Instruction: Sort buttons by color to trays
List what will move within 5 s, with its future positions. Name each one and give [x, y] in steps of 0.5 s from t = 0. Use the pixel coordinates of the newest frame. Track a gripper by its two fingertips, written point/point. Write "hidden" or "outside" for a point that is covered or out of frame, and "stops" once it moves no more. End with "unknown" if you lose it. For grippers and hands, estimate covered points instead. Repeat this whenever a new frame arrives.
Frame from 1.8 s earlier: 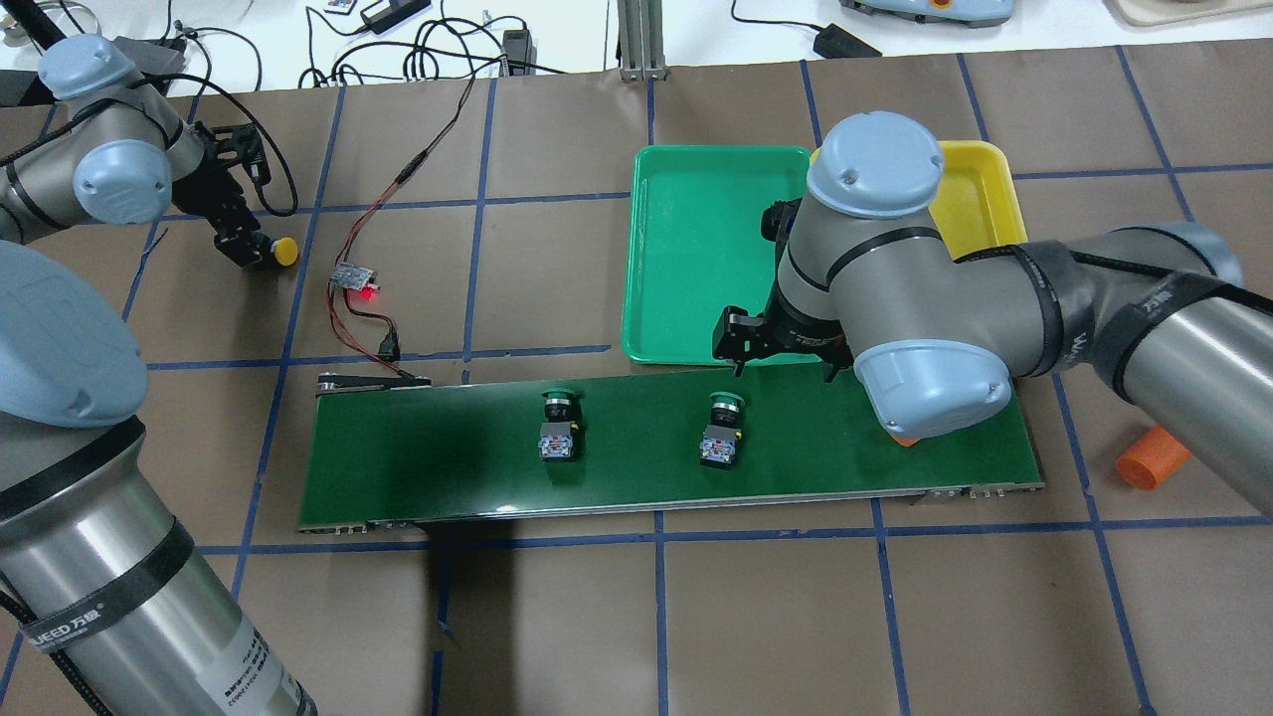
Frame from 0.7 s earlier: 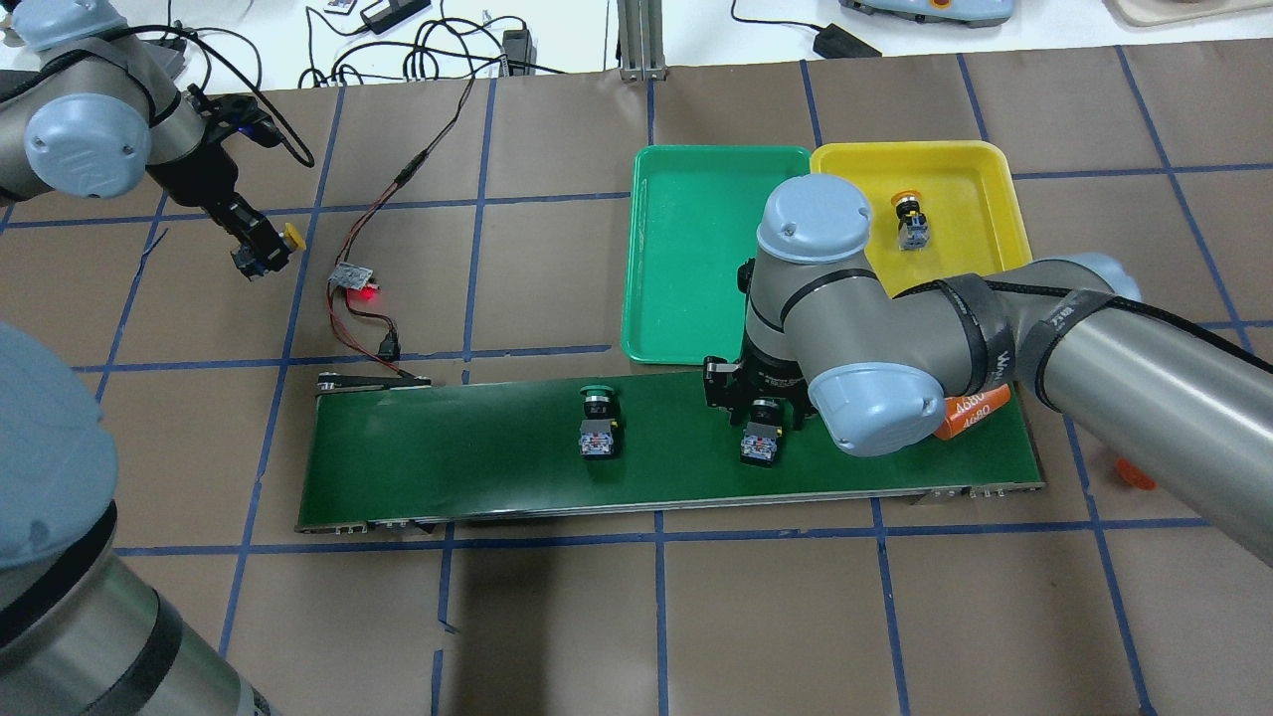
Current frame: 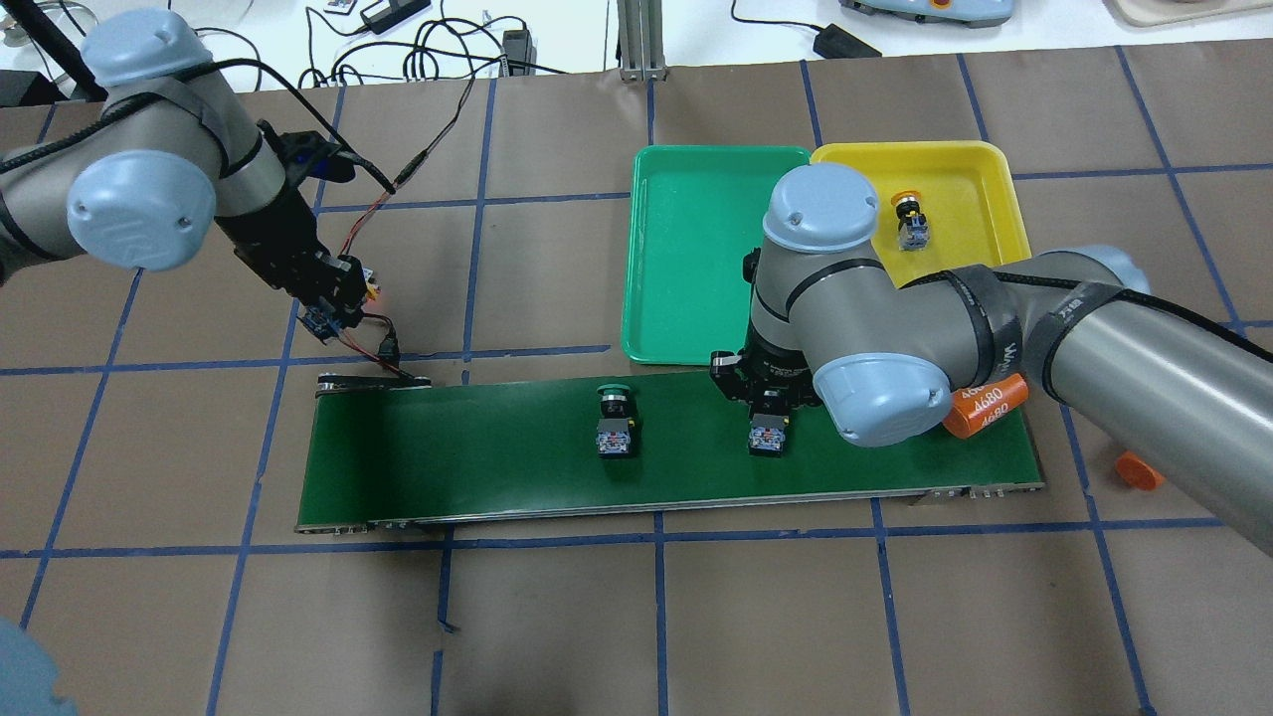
green-capped push button: [770, 420] [767, 315] [765, 242] stops
green-capped push button: [615, 422] [631, 420] [650, 419] [668, 417] [682, 416] [698, 415] [716, 414] [728, 414] [746, 414] [762, 411] [770, 392]
yellow-capped push button: [338, 306] [388, 382] [437, 437] [467, 441] [479, 440] [496, 439] [514, 437] [527, 436] [544, 434] [561, 434] [576, 433]
orange cylinder with white print: [985, 404] [1000, 400] [1010, 398] hidden [1101, 385] stops
robot's left gripper: [342, 344]/[377, 350] [378, 426]/[419, 420] [427, 456]/[467, 449] [403, 422]/[473, 407] [366, 386]/[452, 366] [321, 330]/[418, 308] [296, 311]/[398, 288] [277, 315]/[383, 296] [288, 313]/[392, 296] [288, 288]/[393, 271] [279, 273]/[385, 257]
robot's right gripper: [752, 385]/[780, 388] [755, 250]/[782, 254] [743, 229]/[788, 238] [745, 225]/[815, 238] [780, 255]/[868, 269] [788, 323]/[880, 338] [772, 345]/[860, 362] [723, 363]/[805, 379] [728, 392]/[807, 403] [736, 404]/[803, 414] [758, 391]/[791, 396]

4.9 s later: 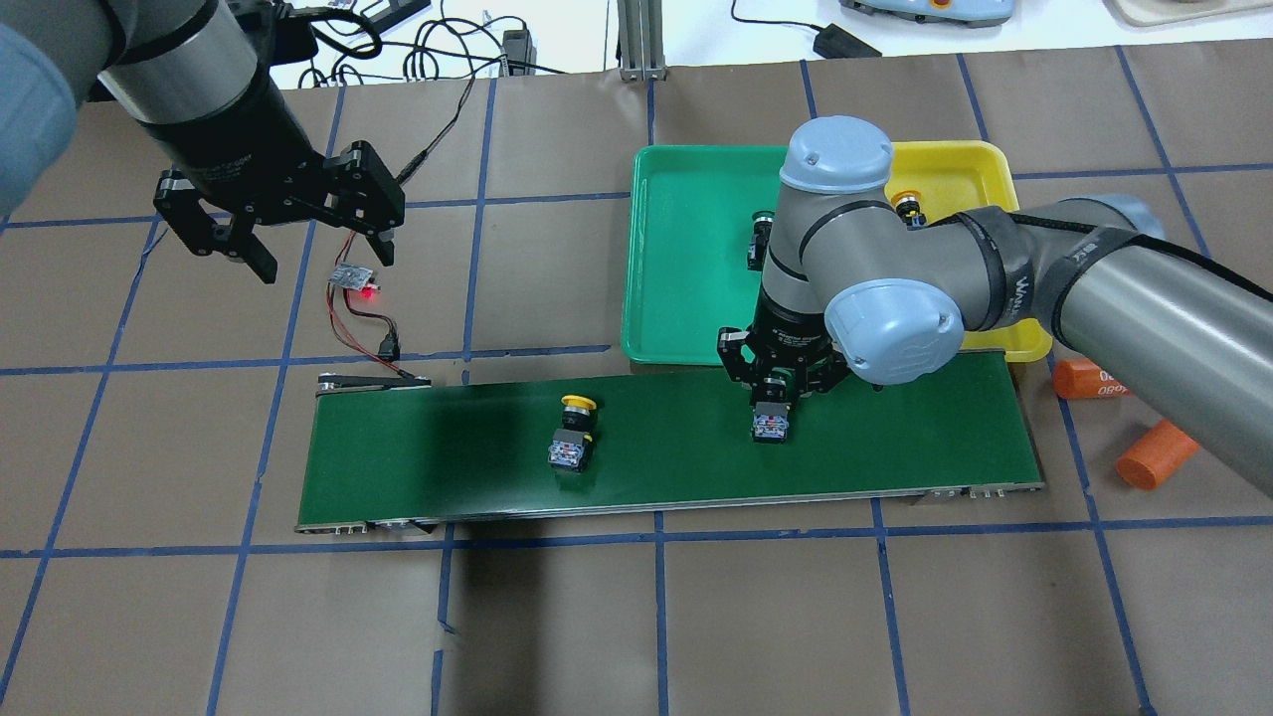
green-capped push button: [772, 408] [765, 321] [757, 237] [738, 241] [720, 253] stops
yellow-capped push button: [573, 434] [588, 433] [603, 432] [615, 431] [636, 429] [655, 428] [670, 428] [686, 426] [701, 424] [711, 424] [735, 423]
robot's right gripper: [757, 397]/[789, 402] [762, 312]/[796, 317] [738, 227]/[768, 233] [702, 231]/[752, 242] [731, 240]/[807, 253] [779, 306]/[869, 320] [784, 325]/[872, 340] [796, 321]/[883, 338] [774, 344]/[860, 362] [728, 368]/[808, 382] [712, 389]/[790, 400]

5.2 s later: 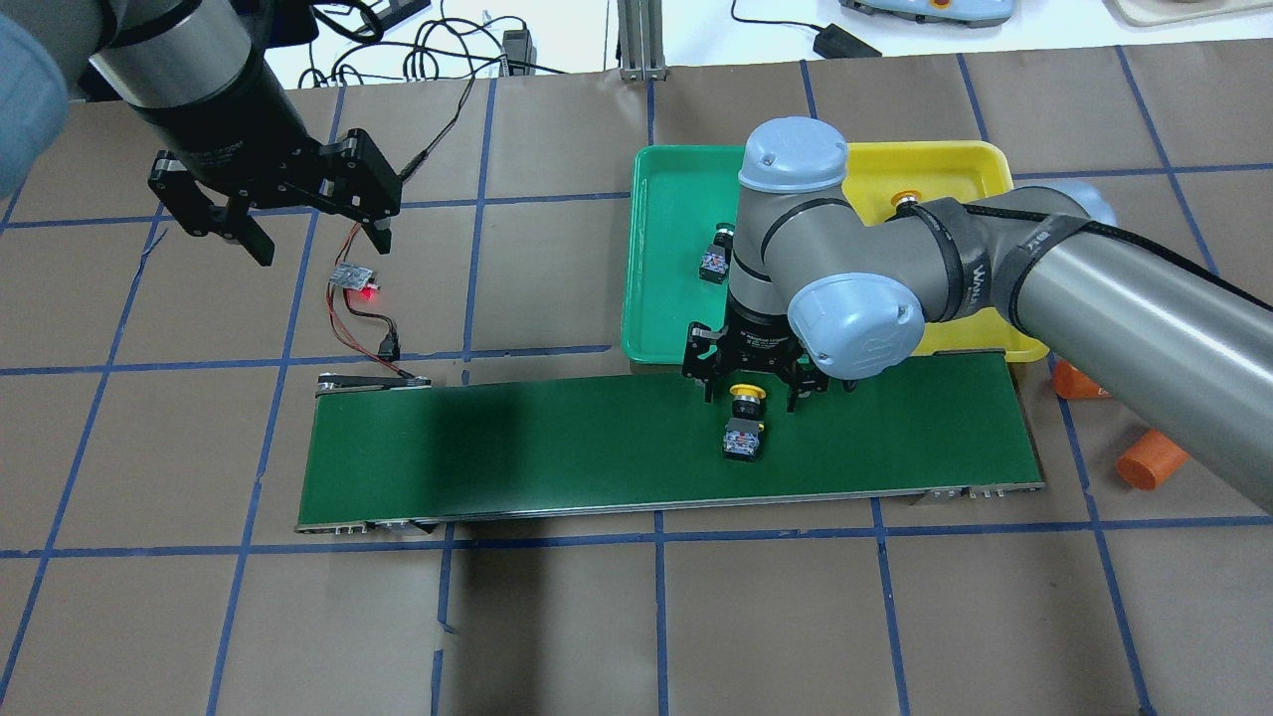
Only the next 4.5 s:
yellow-capped push button: [744, 422] [770, 416] [823, 334] [879, 241] [875, 226] [853, 230] stops
robot's right gripper: [711, 395]/[787, 405] [751, 411]/[783, 414] [782, 354]/[811, 357] [866, 218]/[895, 222] [871, 209]/[898, 212] [857, 222]/[929, 229] [905, 226]/[1003, 235] [923, 280]/[1031, 290] [884, 288]/[990, 296] [880, 288]/[990, 294]

